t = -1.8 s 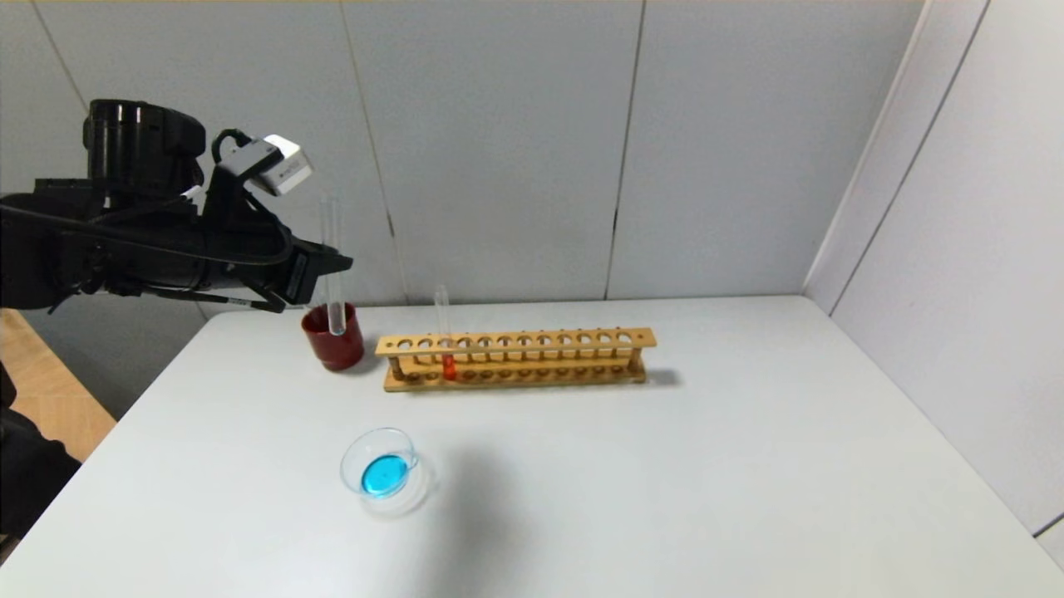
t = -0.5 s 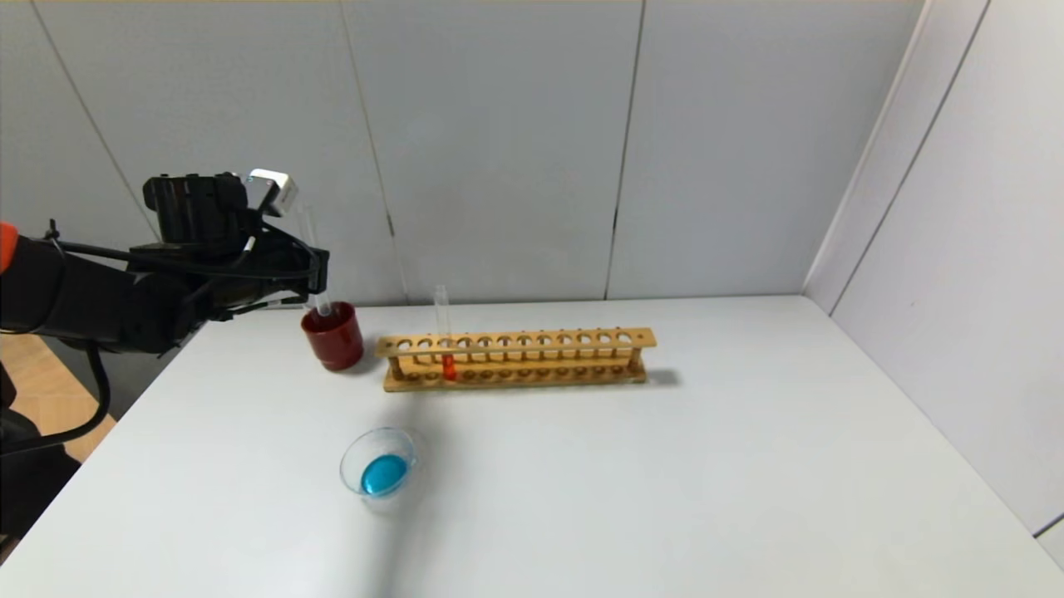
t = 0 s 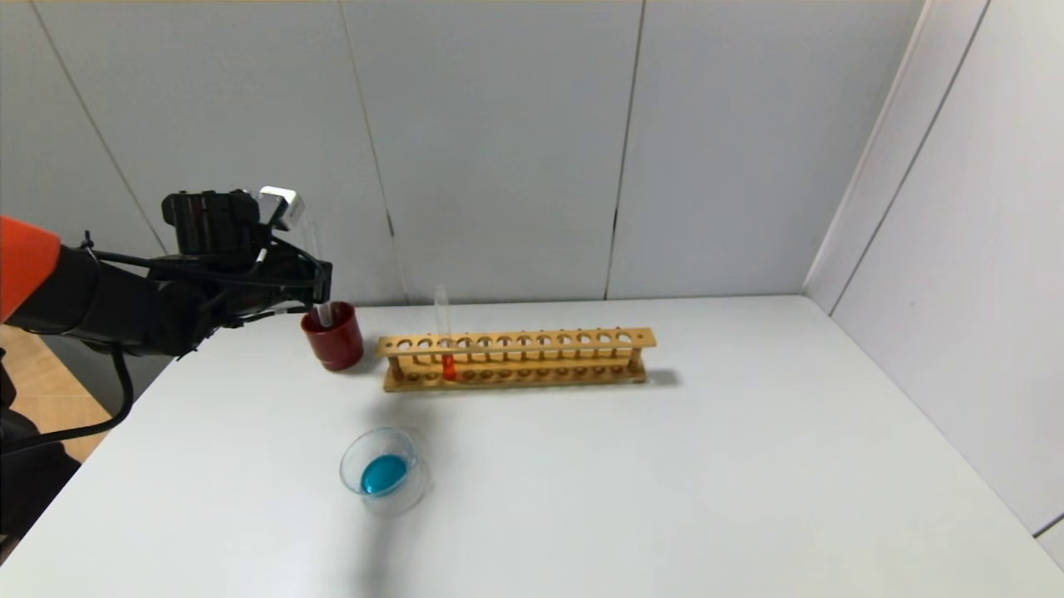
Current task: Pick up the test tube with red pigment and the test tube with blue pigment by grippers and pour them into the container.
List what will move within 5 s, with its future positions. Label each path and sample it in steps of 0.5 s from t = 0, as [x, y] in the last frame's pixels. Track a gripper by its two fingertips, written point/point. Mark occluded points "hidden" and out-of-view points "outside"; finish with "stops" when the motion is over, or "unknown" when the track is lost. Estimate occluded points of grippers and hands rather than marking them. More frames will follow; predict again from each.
empty clear test tube: [319, 274] [327, 280] [331, 287] [335, 295] [338, 309] [338, 309] [338, 309] [338, 309] [338, 309] hidden hidden
robot's left gripper: [315, 260]/[325, 261] [323, 262]/[333, 264] [330, 270]/[339, 271] [328, 268]/[343, 270] [304, 252]/[359, 259] [277, 213]/[346, 226] [270, 247]/[346, 269] [294, 292]/[364, 318] [327, 298]/[389, 325] [369, 300]/[422, 328] [397, 303]/[448, 328]

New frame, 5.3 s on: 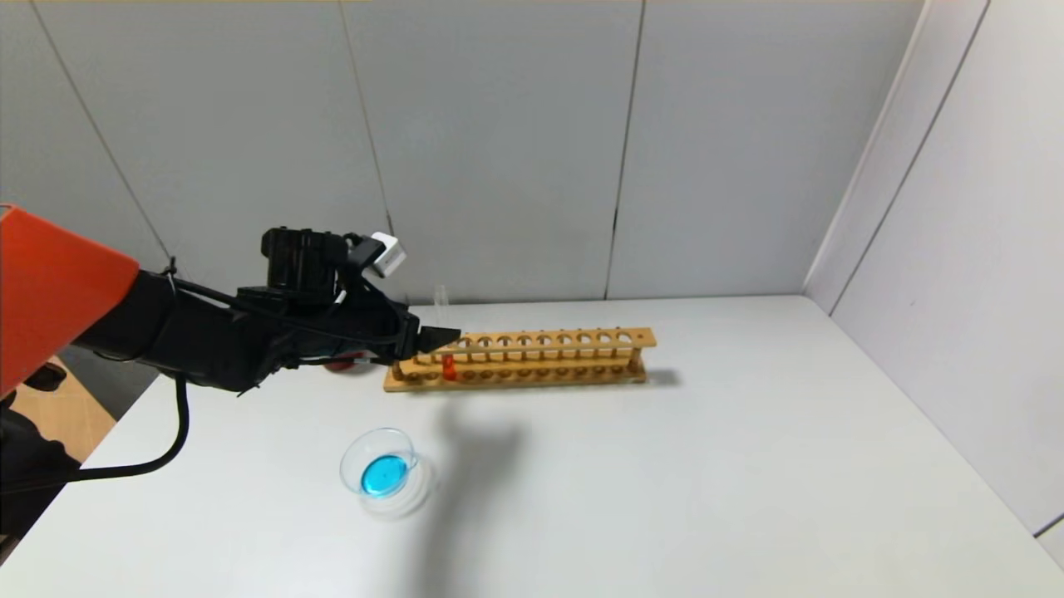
test tube with red pigment: [446, 332] [446, 332] [446, 332] [445, 332] [444, 331] [441, 311] [435, 290] [397, 268] [342, 275] [327, 294] [303, 321]
robot's left gripper: [409, 304]/[460, 327] [418, 299]/[468, 320] [424, 298]/[473, 318] [432, 303]/[470, 319] [448, 304]/[456, 307] [448, 290]/[456, 293] [439, 251]/[447, 255] [404, 234]/[414, 240] [351, 236]/[361, 244] [346, 265]/[353, 277] [319, 300]/[325, 313]

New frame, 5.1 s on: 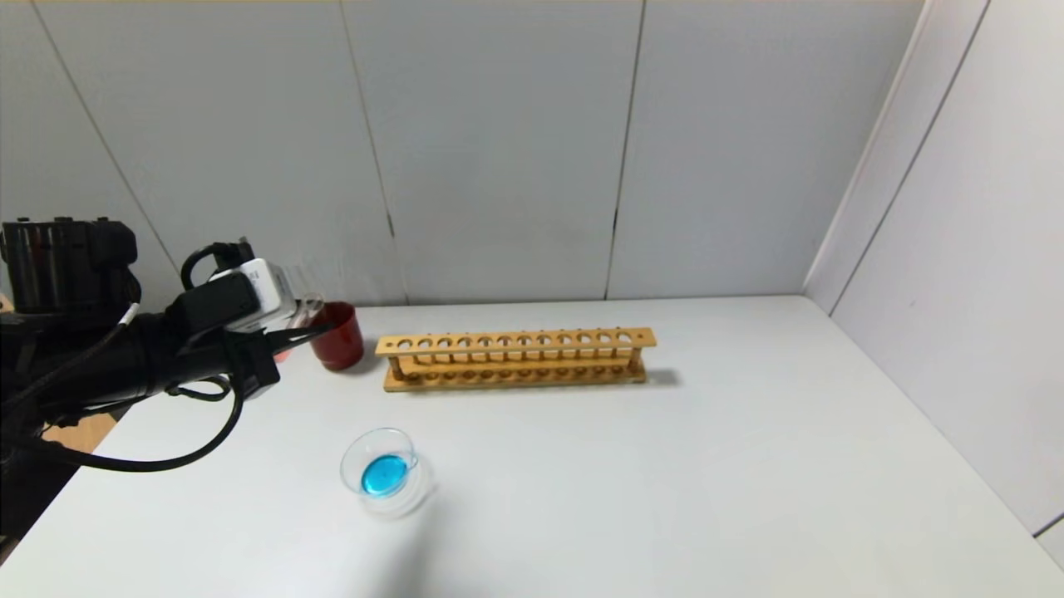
test tube with red pigment: [296, 329] [296, 334] [298, 338] [310, 330] [317, 323] [321, 323] [319, 317] [323, 320] [324, 319] [330, 323] [336, 323]
robot's left gripper: [320, 306]/[326, 319] [330, 315]/[333, 329] [337, 324]/[339, 339] [335, 309]/[338, 323] [344, 307]/[346, 321] [345, 312]/[347, 325] [343, 307]/[344, 320] [344, 309]/[345, 321] [345, 310]/[347, 322] [350, 314]/[351, 326] [359, 316]/[360, 328]

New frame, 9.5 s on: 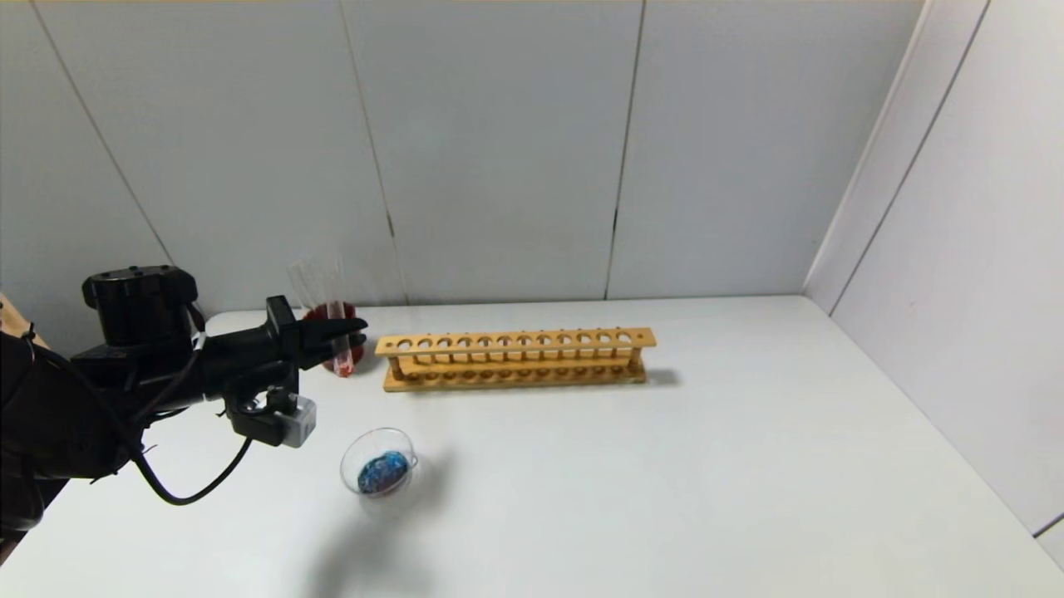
test tube with red pigment: [338, 324] [338, 322] [336, 321] [335, 317] [334, 311] [333, 303] [332, 295] [331, 287] [331, 283] [323, 295] [307, 306]
robot's left gripper: [361, 323]/[360, 332] [360, 323]/[359, 332] [359, 321]/[358, 330] [359, 319]/[357, 328] [358, 313]/[356, 322] [357, 306]/[355, 314] [357, 300]/[355, 308] [356, 293]/[354, 300] [355, 289]/[353, 296] [350, 292]/[348, 301] [323, 292]/[324, 305]

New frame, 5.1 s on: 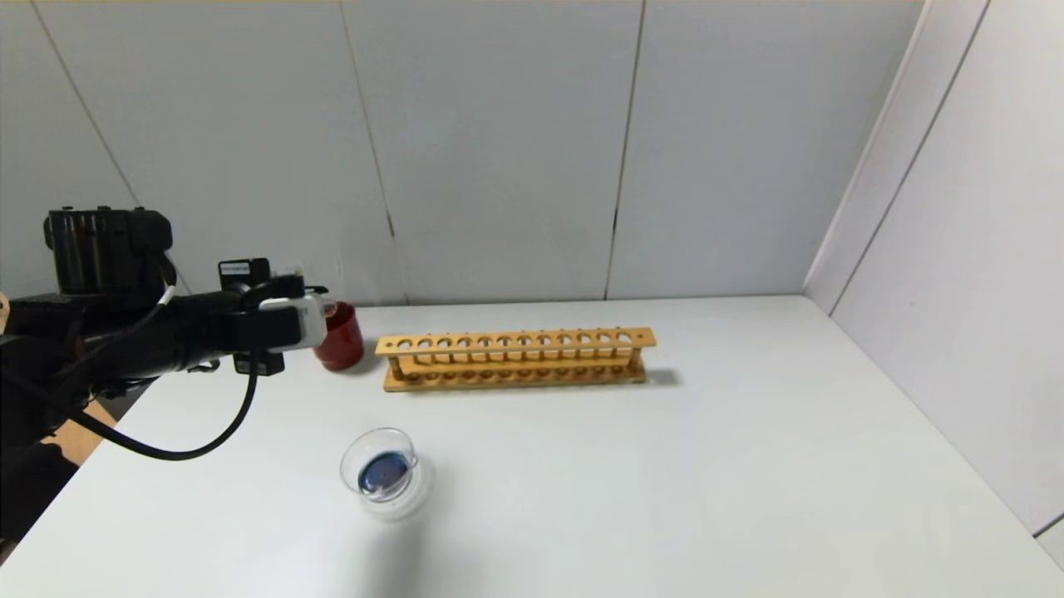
test tube with red pigment: [303, 309] [292, 290] [284, 273] [292, 268] [301, 263] [309, 262] [318, 277] [322, 307] stops
robot's left gripper: [319, 287]/[321, 300] [304, 255]/[311, 266] [303, 218]/[314, 224] [303, 210]/[314, 213] [295, 225]/[305, 228] [313, 229]/[322, 231] [323, 247]/[332, 250] [323, 249]/[340, 253] [298, 227]/[350, 241] [215, 156]/[290, 174] outside/[100, 177]

